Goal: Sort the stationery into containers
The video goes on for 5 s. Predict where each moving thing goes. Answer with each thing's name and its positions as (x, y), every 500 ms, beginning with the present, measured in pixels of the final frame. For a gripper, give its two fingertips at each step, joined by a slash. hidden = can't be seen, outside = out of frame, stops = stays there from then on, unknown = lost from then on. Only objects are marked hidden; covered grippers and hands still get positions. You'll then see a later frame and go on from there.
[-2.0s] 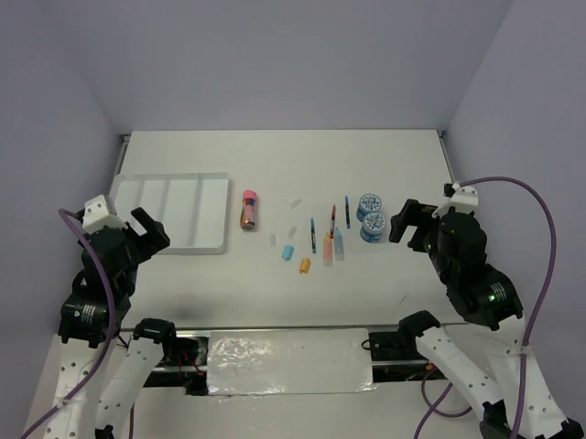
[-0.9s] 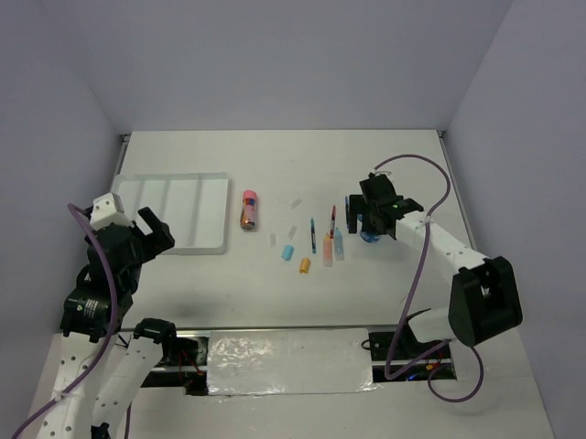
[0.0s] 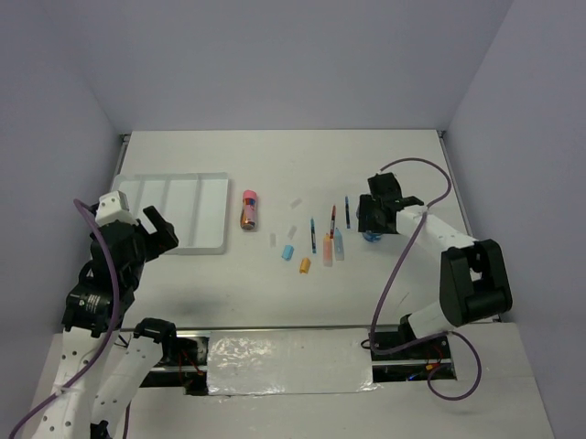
blue jar with patterned lid: (373, 227) (362, 210) (242, 179) (207, 176) (210, 183) (213, 191) stops
blue jar with patterned lid: (369, 208) (369, 208) hidden (369, 208) (369, 208) (369, 208) (369, 208) (369, 208) (369, 208) (343, 191) (244, 197)
robot's left gripper: (137, 237)/(170, 224) (137, 237)/(170, 224) (123, 241)/(155, 224) (126, 240)/(159, 224) stops
robot's right gripper: (365, 229)/(386, 230) (353, 214)/(376, 215) (232, 184)/(251, 178) (200, 181)/(218, 176) (205, 191)/(222, 184) (200, 188)/(223, 178) (328, 136)/(359, 140) (358, 191)/(386, 195) (357, 204)/(383, 208) (348, 194)/(370, 195) (222, 211)/(240, 203)

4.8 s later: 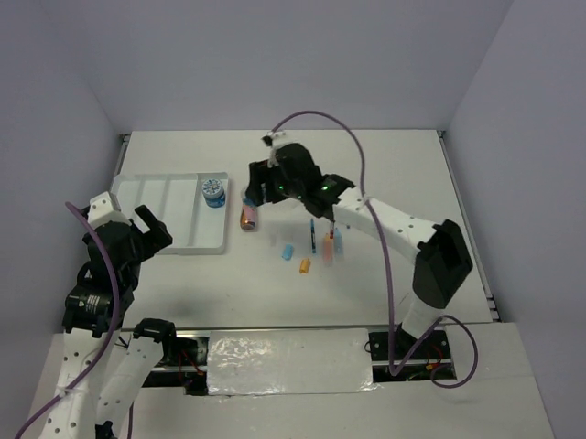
blue jar with patterned lid: (255, 193) (227, 203) (208, 214) stops
pink-capped tube: (249, 209) (249, 209) (249, 209) (249, 209) (249, 209) (249, 209) (247, 209) (211, 206) (174, 204) (170, 205) (177, 209)
robot's left gripper: (129, 239)/(161, 223) (127, 240)/(160, 223) (127, 240)/(160, 223) (128, 240)/(160, 223) (193, 202)/(225, 195) (237, 206)/(265, 207) (234, 213)/(258, 214) (237, 207)/(254, 207) (158, 191)/(177, 189) (166, 209)/(183, 208) (156, 207)/(184, 203)
robot's right gripper: (248, 194)/(269, 187) (195, 210)/(213, 201) (199, 215)/(220, 204) (213, 212)/(240, 200) (333, 205)/(366, 203) (350, 243)/(381, 237) (342, 255)/(371, 246) (341, 253)/(370, 243) (339, 252)/(368, 241) (337, 257)/(364, 243) (336, 258)/(362, 244)

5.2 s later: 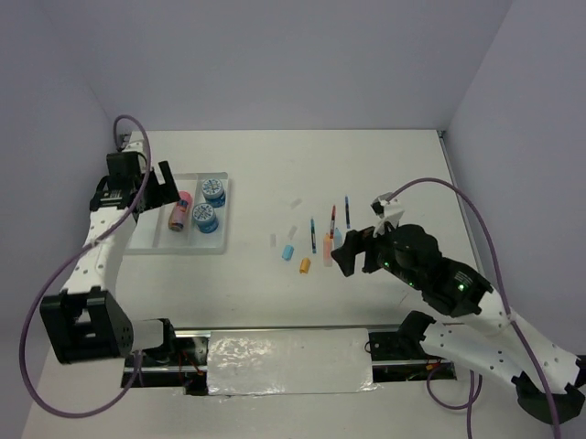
dark blue pen: (347, 212) (347, 212) (347, 212) (347, 212) (348, 211) (356, 211) (369, 222) (365, 233) (362, 235) stops
robot's left gripper: (145, 202)/(175, 194) (152, 226)/(182, 217) (161, 224)/(190, 217) (162, 224)/(192, 217) (162, 224)/(192, 217) (217, 180)/(247, 178) (272, 173)/(296, 179) (286, 187)/(301, 199) (287, 196)/(299, 206) (292, 197)/(301, 205) (292, 200)/(296, 202)
robot's right gripper: (332, 252)/(360, 241) (350, 227)/(370, 229) (341, 203)/(352, 203) (343, 209)/(351, 209) (347, 214)/(347, 214) (360, 198)/(360, 198) (369, 226)/(369, 226) (364, 234)/(364, 234) (362, 237)/(362, 237) stops

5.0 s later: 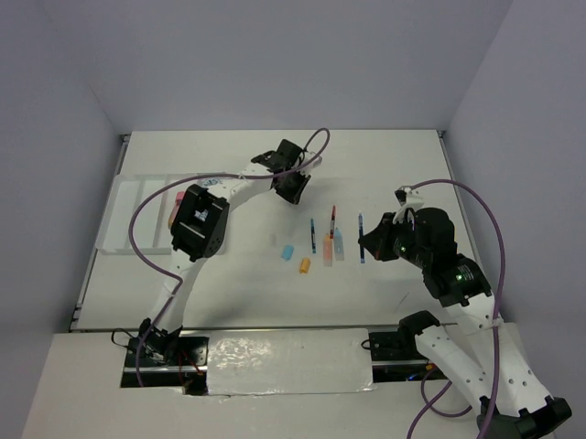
dark blue pen: (362, 238) (347, 242) (294, 267) (278, 262) (273, 257) (273, 255) (274, 253) (275, 251) (272, 243) (267, 238) (267, 233)
clear pen cap: (296, 202) (295, 199) (291, 198) (274, 214) (271, 214) (271, 216) (272, 218) (273, 219) (268, 216) (263, 211) (263, 206)
robot's left gripper: (292, 200)/(295, 202) (294, 190)/(298, 192) (289, 192)/(292, 194) (267, 205)/(269, 207) (268, 206)/(270, 208) (269, 208)/(271, 210) (270, 211)/(272, 212) (271, 212)/(273, 214) (268, 210)/(269, 211) (265, 208)/(267, 210) (274, 216)/(280, 225)
robot's right gripper: (361, 240)/(361, 240) (351, 241)/(351, 241) (294, 269)/(294, 269) (277, 264)/(277, 264) (271, 259)/(271, 259) (272, 258)/(272, 258) (274, 256)/(274, 256) (274, 254)/(274, 254) (272, 244)/(272, 244) (267, 242)/(267, 242) (269, 234)/(269, 234)

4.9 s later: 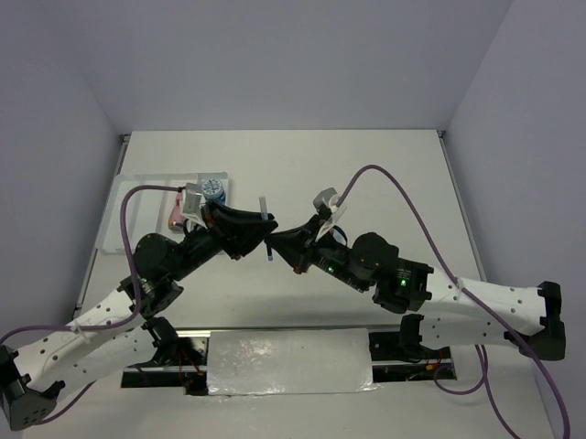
dark blue pen: (266, 234) (269, 232) (270, 234) (273, 244) (269, 251) (270, 247) (267, 245) (268, 243) (272, 241) (273, 231) (276, 232)
clear pen cap: (263, 207) (265, 204) (266, 208) (270, 221) (266, 229) (267, 224) (263, 225) (264, 222) hidden hidden hidden
robot's left gripper: (272, 215)/(276, 221) (274, 219)/(278, 228) (276, 225)/(277, 228) (280, 239)/(281, 243) (278, 231)/(280, 255) (274, 217)/(282, 254) (265, 197)/(279, 226) (270, 204)/(279, 220) (279, 209)/(282, 214) (277, 197)/(280, 201) (281, 202)/(284, 204)
robot's right gripper: (267, 236)/(267, 236) (269, 234)/(269, 234) (269, 236)/(269, 236) (263, 250)/(269, 239) (259, 255)/(259, 253) (260, 249)/(261, 247) (259, 251)/(260, 248) (260, 248)/(261, 246) (263, 246)/(264, 244) (266, 232)/(267, 230) (269, 235)/(271, 233)

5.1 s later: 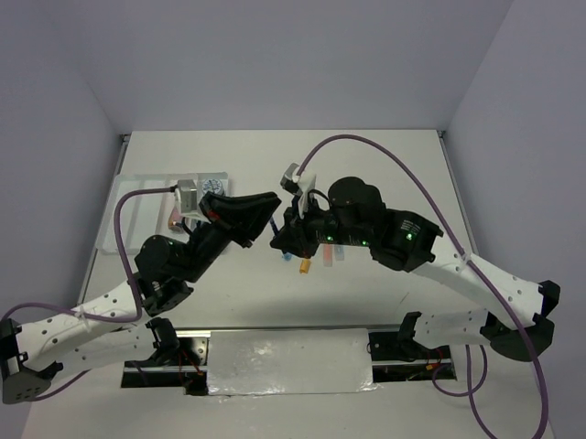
dark blue pen: (277, 233) (285, 252) (288, 280) (294, 288) (295, 275) (300, 248) (299, 239) (296, 236) (296, 244) (296, 248) (294, 252)
clear pen cap: hidden (281, 229) (280, 260) (286, 271) (287, 258) hidden hidden hidden (290, 220) (291, 224) (290, 229)
robot's left gripper: (281, 200)/(284, 202) (283, 221)/(295, 237) (284, 244)/(283, 290) (292, 241)/(291, 278) (300, 250)/(300, 255) (300, 213)/(302, 217) (305, 207)/(307, 210) (295, 200)/(297, 202) (282, 208)/(289, 219) (286, 207)/(298, 234) (305, 227)/(306, 231)
robot's right gripper: (271, 239)/(272, 237) (275, 260)/(275, 258) (282, 293)/(281, 290) (286, 302)/(285, 299) (286, 286)/(284, 284) (292, 251)/(293, 248) (291, 243)/(292, 241) (282, 240)/(282, 238) (283, 252)/(283, 249) (286, 257)/(286, 255) (283, 259)/(283, 256)

